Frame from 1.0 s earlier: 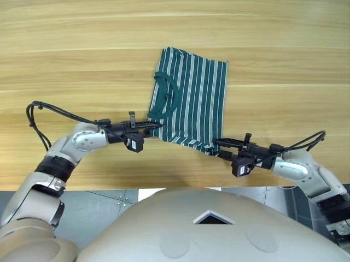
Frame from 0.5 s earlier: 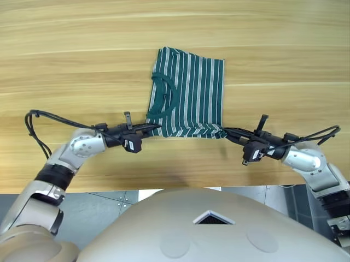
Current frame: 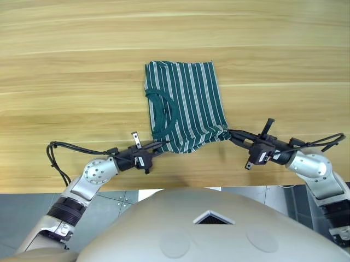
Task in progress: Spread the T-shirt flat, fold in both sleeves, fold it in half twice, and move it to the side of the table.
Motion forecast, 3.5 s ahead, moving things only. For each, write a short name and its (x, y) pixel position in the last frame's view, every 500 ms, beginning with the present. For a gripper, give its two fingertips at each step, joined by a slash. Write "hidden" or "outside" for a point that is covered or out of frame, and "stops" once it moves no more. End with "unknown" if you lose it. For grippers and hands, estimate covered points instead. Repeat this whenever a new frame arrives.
green striped T-shirt: (185, 106) (186, 83) (185, 75) (181, 69) (182, 65) (211, 67) (277, 75) (343, 83)
left gripper: (170, 141)/(168, 144) (157, 86)/(159, 89) (162, 61)/(163, 63) (151, 41)/(157, 50) (124, 35)/(134, 41) (99, 40)/(111, 40) (91, 51)/(103, 50) (83, 62)/(95, 61)
right gripper: (225, 130)/(224, 133) (227, 70)/(226, 74) (222, 51)/(219, 55) (213, 34)/(203, 54) (203, 29)/(188, 58) (221, 29)/(200, 55) (284, 24)/(250, 37) (347, 19)/(301, 19)

